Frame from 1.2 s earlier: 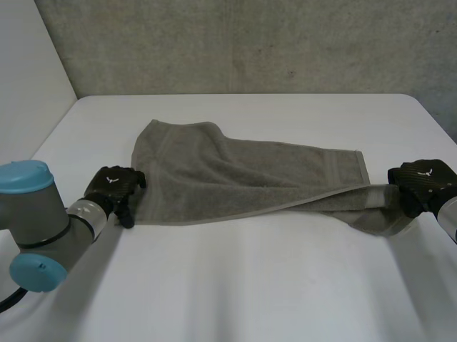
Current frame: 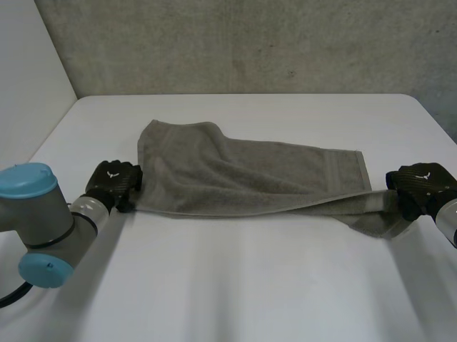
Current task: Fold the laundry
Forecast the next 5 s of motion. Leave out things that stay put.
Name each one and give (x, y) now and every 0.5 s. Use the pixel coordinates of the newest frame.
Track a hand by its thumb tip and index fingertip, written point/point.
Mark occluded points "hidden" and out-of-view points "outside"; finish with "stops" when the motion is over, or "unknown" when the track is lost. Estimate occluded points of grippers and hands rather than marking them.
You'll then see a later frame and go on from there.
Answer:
grey towel: (248, 177) (244, 190) (241, 202) (240, 206) (244, 197) (245, 193) (245, 194) (245, 193) (257, 195) (296, 203) (258, 204)
left black-gloved robot hand: (129, 209)/(137, 189) (97, 224)/(105, 208) (64, 239)/(72, 227) (62, 228)/(69, 217) (105, 175)/(110, 166) (123, 162)/(127, 139) (122, 176)/(128, 129) (124, 186)/(128, 124) (127, 192)/(128, 125) (127, 193)/(129, 125) (131, 195)/(134, 128)
right black-gloved robot hand: (408, 216)/(391, 187) (414, 228)/(394, 204) (419, 239)/(398, 220) (411, 229)/(391, 213) (383, 186)/(366, 170) (378, 173)/(360, 146) (389, 182)/(368, 136) (394, 200)/(373, 155) (400, 210)/(385, 188) (399, 155)/(390, 139) (196, 214)/(188, 202)

